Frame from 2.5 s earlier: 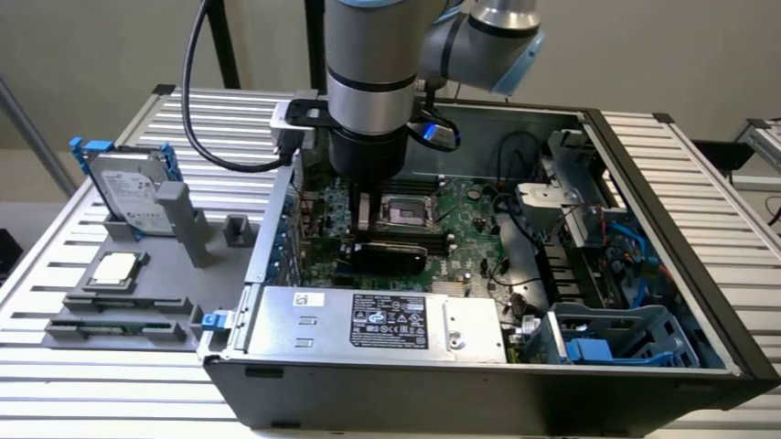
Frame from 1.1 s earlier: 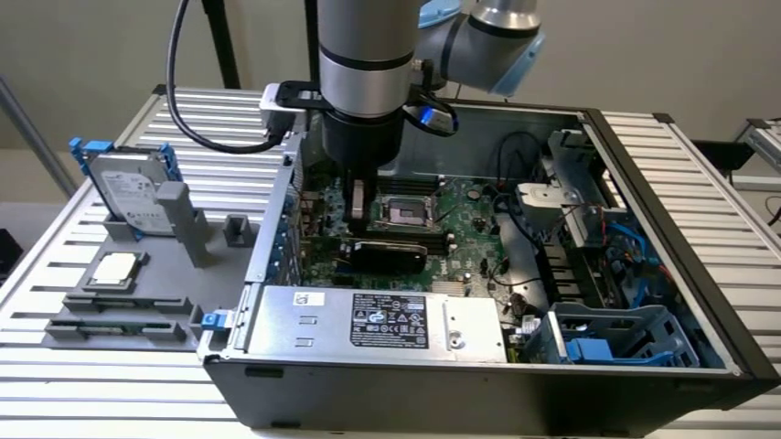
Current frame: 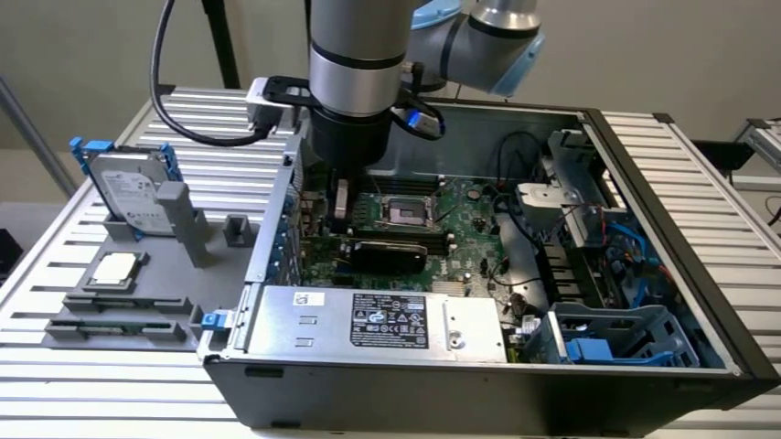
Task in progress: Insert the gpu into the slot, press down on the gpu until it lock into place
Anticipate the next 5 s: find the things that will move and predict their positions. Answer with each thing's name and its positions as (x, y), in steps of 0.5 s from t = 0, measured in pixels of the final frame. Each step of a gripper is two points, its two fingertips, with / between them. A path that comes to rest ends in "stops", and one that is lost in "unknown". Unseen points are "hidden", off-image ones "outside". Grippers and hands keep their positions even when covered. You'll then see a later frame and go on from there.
gripper: (339, 227)/(339, 228) (332, 226)/(332, 226) (326, 225)/(326, 225) (320, 223)/(320, 224) (315, 223)/(315, 223) (312, 221)/(312, 221) stops

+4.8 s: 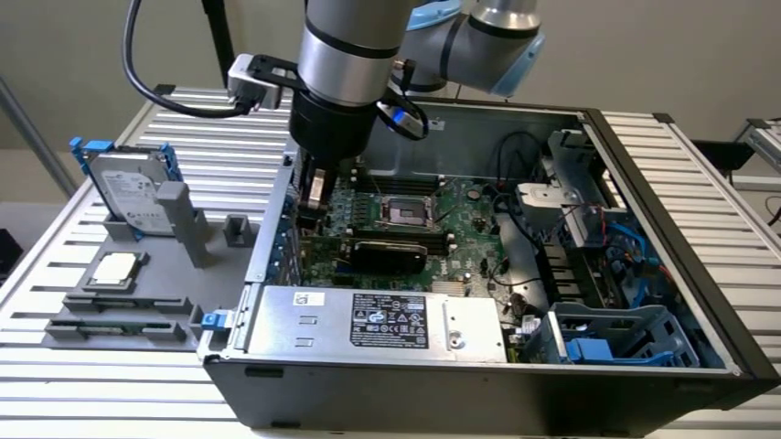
gripper: (307, 222)/(307, 222) (307, 221)/(307, 222) (307, 220)/(307, 221) (305, 220)/(305, 220) (305, 219)/(305, 219) (304, 218)/(304, 218) (303, 217)/(303, 218) (302, 217)/(302, 218) (302, 219)/(302, 220) (303, 217)/(302, 218) (308, 205)/(308, 205)

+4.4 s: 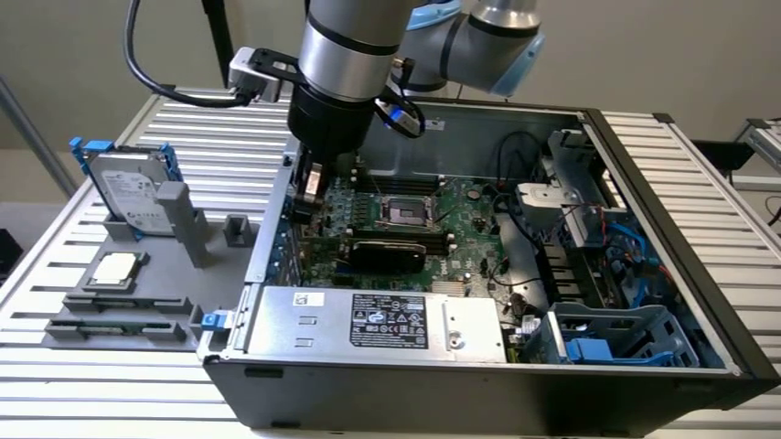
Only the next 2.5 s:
gripper: (302, 219)/(302, 219) (306, 207)/(306, 207) (316, 204)/(316, 205) (329, 206)/(329, 206) (341, 207)/(341, 207) (352, 206)/(352, 206)

